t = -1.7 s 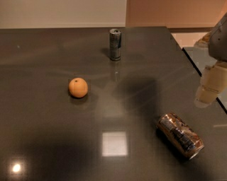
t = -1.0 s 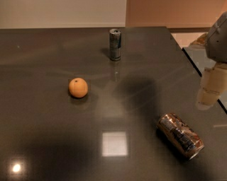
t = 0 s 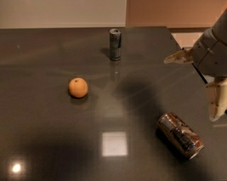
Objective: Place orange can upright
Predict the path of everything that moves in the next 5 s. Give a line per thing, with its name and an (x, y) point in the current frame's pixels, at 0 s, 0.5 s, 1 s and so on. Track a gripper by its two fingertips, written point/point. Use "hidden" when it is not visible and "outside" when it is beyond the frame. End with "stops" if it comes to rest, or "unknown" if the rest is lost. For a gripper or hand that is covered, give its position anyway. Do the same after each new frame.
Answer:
robot gripper: (165, 62)/(213, 119) (160, 79)/(223, 128) (157, 101)/(226, 132) (157, 120)/(226, 133) (155, 141)/(225, 129) (152, 143)/(220, 128) (148, 141)/(219, 132) (144, 137)/(217, 136) (145, 139)/(214, 135) (149, 145)/(211, 135) (158, 153)/(204, 136)

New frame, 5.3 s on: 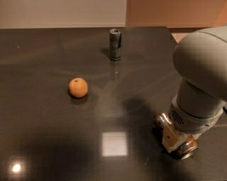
orange soda can: (176, 135) (171, 133) (160, 129) (144, 121) (131, 110) (125, 100) (118, 93) (121, 90) (123, 87) (124, 90) (124, 89)
robot gripper: (168, 150)/(193, 139) (163, 147)/(189, 136) (149, 140)/(178, 132) (129, 130)/(160, 126) (113, 117)/(144, 118) (107, 103)/(136, 111) (100, 93)/(128, 105) (103, 88)/(129, 104) (106, 84)/(130, 102) (109, 82)/(130, 104) (111, 79)/(129, 103)

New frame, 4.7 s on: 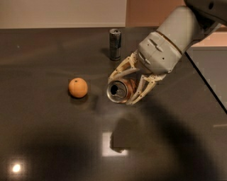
orange soda can: (124, 90) (125, 89) (127, 89) (131, 89) (138, 88) (143, 87) (144, 88) (145, 89) (146, 88) (145, 87) (145, 89)
robot gripper: (109, 81)/(129, 104) (112, 78)/(128, 103) (116, 75)/(129, 103) (122, 72)/(132, 103) (132, 70)/(137, 101) (139, 69)/(141, 99) (141, 70)/(141, 100) (144, 71)/(141, 99) (147, 70)/(141, 96) (148, 70)/(140, 93) (148, 74)/(140, 95)

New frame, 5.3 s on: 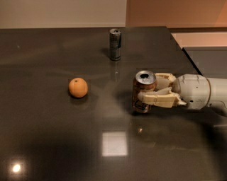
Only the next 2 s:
orange soda can: (144, 92) (144, 94) (144, 96) (144, 97) (144, 99)
robot gripper: (148, 76)/(139, 97) (148, 80)/(139, 98) (148, 82)/(140, 100) (148, 83)/(140, 102) (146, 85)/(140, 106)

